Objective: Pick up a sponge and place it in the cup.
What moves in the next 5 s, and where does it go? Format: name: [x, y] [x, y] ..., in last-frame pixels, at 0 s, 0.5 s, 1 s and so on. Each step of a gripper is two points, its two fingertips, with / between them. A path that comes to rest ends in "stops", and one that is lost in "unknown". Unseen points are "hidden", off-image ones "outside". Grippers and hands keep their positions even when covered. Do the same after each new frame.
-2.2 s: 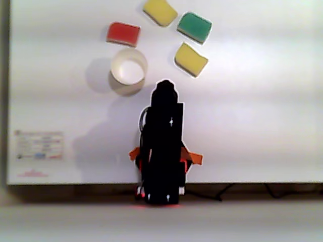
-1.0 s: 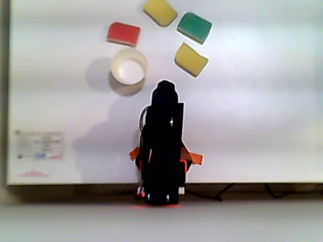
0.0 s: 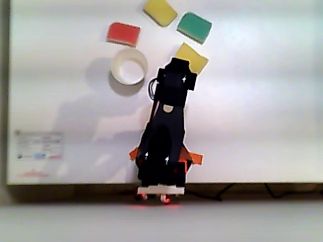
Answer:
yellow sponge: [191, 59] [191, 59] [191, 59] [192, 59] [193, 56] [195, 50] [192, 40] [170, 46] [147, 56] [142, 58] [135, 63]
green sponge: [194, 28] [194, 28] [194, 28] [194, 28] [195, 27] [197, 23] [198, 21] stops
black robot gripper: [175, 79]/[179, 79] [181, 69]/[188, 57] [187, 65]/[195, 45] [189, 69]/[197, 45] [188, 66]/[194, 45] [191, 58]/[195, 42] [185, 49]/[188, 33] [165, 54]/[165, 38] [146, 64]/[143, 48] [139, 67]/[135, 51] [138, 73]/[132, 52]

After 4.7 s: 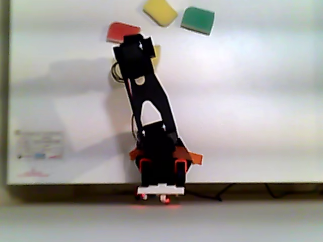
yellow sponge: [143, 58] [130, 67] stops
black robot gripper: [138, 68]/[134, 52] [138, 76]/[131, 52] [138, 74]/[132, 51] [151, 69]/[149, 47] [159, 87]/[159, 69] [162, 100]/[163, 86] [163, 90]/[165, 86] [165, 81]/[168, 81] [163, 81]/[166, 81] stops

